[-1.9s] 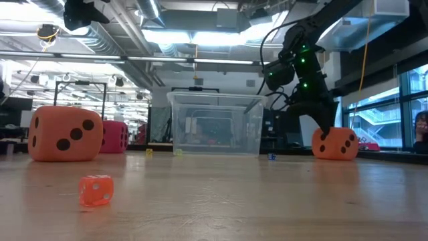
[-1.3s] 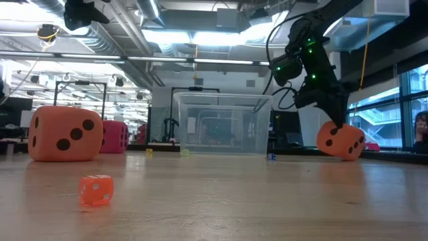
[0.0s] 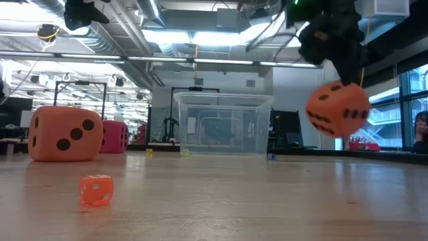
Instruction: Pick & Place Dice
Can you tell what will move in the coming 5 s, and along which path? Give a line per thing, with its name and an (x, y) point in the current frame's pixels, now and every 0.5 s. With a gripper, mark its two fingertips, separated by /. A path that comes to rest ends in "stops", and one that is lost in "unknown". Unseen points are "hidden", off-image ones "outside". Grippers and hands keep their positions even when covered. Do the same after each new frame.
large orange foam die: (338, 109) (285, 64) (246, 39) (242, 66) (237, 86) (239, 93) (242, 105) (241, 105) (232, 115) (218, 132) (215, 136)
robot's right gripper: (348, 87)/(348, 87) (302, 47)/(302, 47) (263, 30)/(263, 30) (255, 57)/(255, 57) (249, 78)/(249, 78) (251, 82)/(251, 82) (253, 92)/(253, 92) (253, 91)/(253, 91) (251, 91)/(254, 92) (244, 89)/(257, 94) (243, 84)/(257, 89)

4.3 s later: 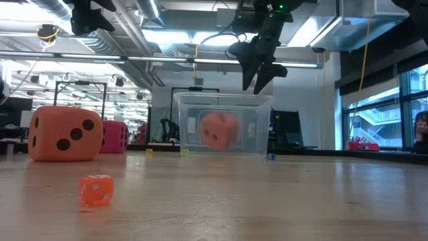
large orange foam die: (219, 131) (216, 135) (214, 139) stops
robot's left gripper: (113, 30)/(114, 12) (113, 30)/(114, 12) (108, 30)/(109, 13) (103, 28)/(104, 13) (107, 32)/(108, 17) (113, 30)/(114, 14) (113, 30)/(114, 14) (113, 30)/(114, 14) (116, 28)/(117, 12) stops
robot's right gripper: (245, 89)/(255, 93) (243, 88)/(257, 94) (267, 67)/(279, 68) (304, 58)/(320, 63) (297, 91)/(315, 100) (274, 135)/(293, 138) (267, 144)/(284, 146) (265, 150)/(282, 152) (262, 157)/(279, 158) (265, 158)/(273, 158) (265, 159)/(270, 160)

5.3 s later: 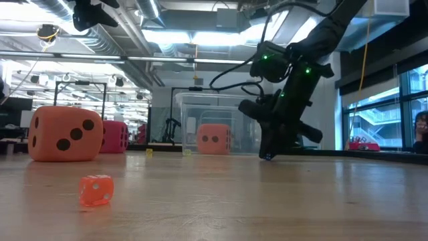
small blue die: (268, 157) (287, 143) (282, 70) (277, 50) (261, 63) (247, 80) (250, 88) (250, 92) (251, 118) (253, 152) (253, 152)
robot's left gripper: (117, 27)/(119, 11) (117, 27)/(119, 11) (117, 27)/(119, 11) (127, 27)/(129, 11) (132, 23)/(133, 8) stops
robot's right gripper: (265, 162)/(269, 163) (279, 145)/(284, 148) (272, 68)/(276, 73) (274, 52)/(276, 55) (256, 58)/(259, 60) (243, 81)/(246, 82) (248, 93)/(251, 94) (247, 93)/(250, 93) (246, 92)/(249, 93) (237, 89)/(251, 94) (238, 88)/(252, 93)

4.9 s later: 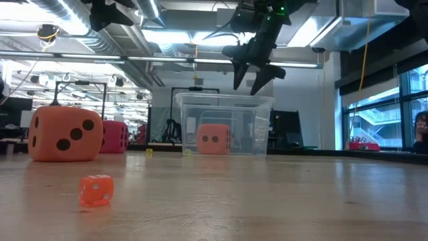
robot's right gripper: (236, 89)/(251, 94) (263, 57)/(271, 64) (320, 17)/(319, 35) outside/(398, 40) outside outside outside outside outside outside outside

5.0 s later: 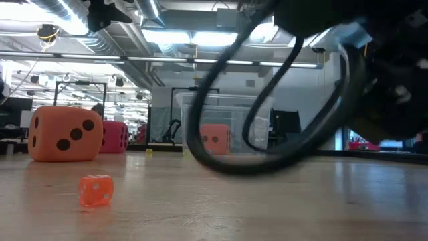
small red die: hidden hidden hidden hidden (291, 17) (254, 53) (240, 85) (243, 106) (236, 135) (232, 152) (232, 152)
robot's left gripper: (131, 21)/(133, 4) (131, 21)/(132, 3) (131, 23)/(133, 6) outside outside outside outside outside outside outside (96, 24)/(94, 16)
robot's right gripper: outside outside (399, 13)/(400, 19) (327, 2)/(330, 6) (287, 7)/(289, 11) (240, 43)/(242, 46) (236, 88)/(238, 89) (245, 95)/(247, 96) (243, 94)/(247, 96) (239, 92)/(250, 98) (240, 66)/(250, 74)

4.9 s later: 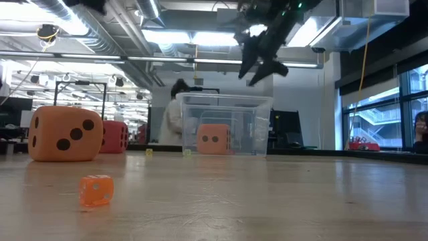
robot's left gripper: (108, 11)/(108, 1) (96, 46)/(77, 42) (82, 84)/(57, 88) (73, 80)/(50, 77) (62, 98)/(32, 95) (77, 94)/(51, 96) (71, 105)/(34, 112) (77, 125)/(44, 140) (76, 130)/(47, 146) (69, 141)/(55, 151) (67, 133)/(56, 139)
robot's right gripper: (239, 78)/(250, 85) (257, 18)/(265, 28) outside outside outside outside outside outside outside outside outside

